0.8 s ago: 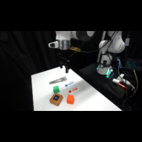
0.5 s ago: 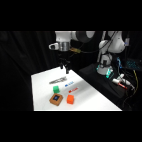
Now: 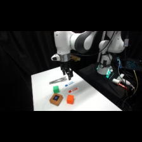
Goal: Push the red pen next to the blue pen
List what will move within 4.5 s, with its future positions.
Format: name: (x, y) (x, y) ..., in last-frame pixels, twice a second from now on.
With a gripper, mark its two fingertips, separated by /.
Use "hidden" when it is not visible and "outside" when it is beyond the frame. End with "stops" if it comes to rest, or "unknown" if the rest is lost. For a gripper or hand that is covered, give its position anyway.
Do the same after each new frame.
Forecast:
red marker pen: (74, 90) (74, 90) (74, 90) (74, 90) (73, 89) (72, 87) (71, 86) stops
robot gripper: (64, 75)/(70, 80) (68, 82)/(73, 87) (70, 86)/(76, 91) (73, 89)/(78, 95) (74, 91)/(80, 97) (72, 89)/(77, 95) (70, 87)/(74, 93) (69, 86)/(74, 92) (70, 84)/(74, 89) (70, 80)/(75, 85)

